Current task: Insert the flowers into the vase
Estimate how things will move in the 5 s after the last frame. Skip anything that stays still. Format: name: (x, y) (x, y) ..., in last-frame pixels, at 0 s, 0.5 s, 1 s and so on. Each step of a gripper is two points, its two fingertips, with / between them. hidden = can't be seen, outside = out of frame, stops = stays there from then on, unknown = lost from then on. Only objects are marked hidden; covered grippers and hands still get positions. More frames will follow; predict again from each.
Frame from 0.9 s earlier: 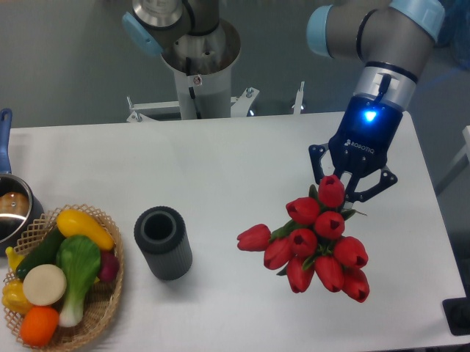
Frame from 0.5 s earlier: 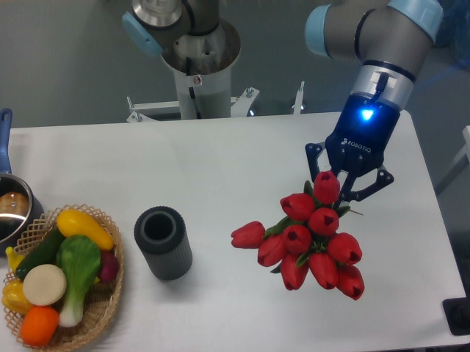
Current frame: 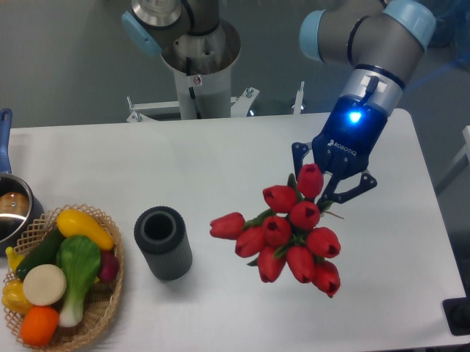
red tulip bouquet: (286, 230) (241, 200) (199, 167) (167, 136) (140, 138) (132, 152) (130, 163) (130, 175) (132, 186) (137, 197) (139, 204)
gripper: (308, 221)/(301, 217) (271, 218)/(264, 213) (217, 197)/(212, 192) (179, 178)/(175, 173) (154, 178)/(151, 173) (150, 188)/(146, 183) (146, 197)/(143, 192) (147, 203)/(144, 198) (146, 209)/(143, 204) (150, 218)/(147, 212) (155, 225)/(152, 220)

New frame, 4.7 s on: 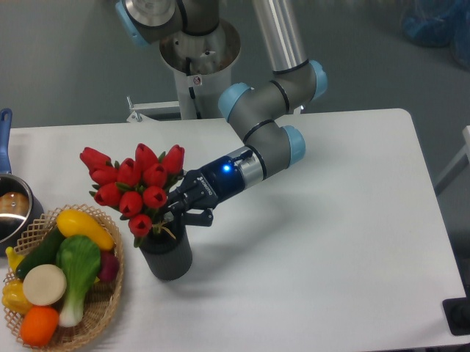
red tulip bouquet: (138, 200) (140, 206) (142, 211) (141, 211) (140, 210) (139, 209) (137, 210) (128, 218) (130, 221) (128, 219) (127, 217)
gripper: (152, 220)/(148, 215) (156, 227)/(153, 221) (157, 229)/(153, 222) (156, 229)/(152, 221) (155, 227)/(150, 218) (155, 227)/(149, 218) (155, 228)/(149, 219) (157, 229)/(149, 216) (161, 232)/(149, 213) (179, 235)/(154, 199) (187, 227)/(162, 193)

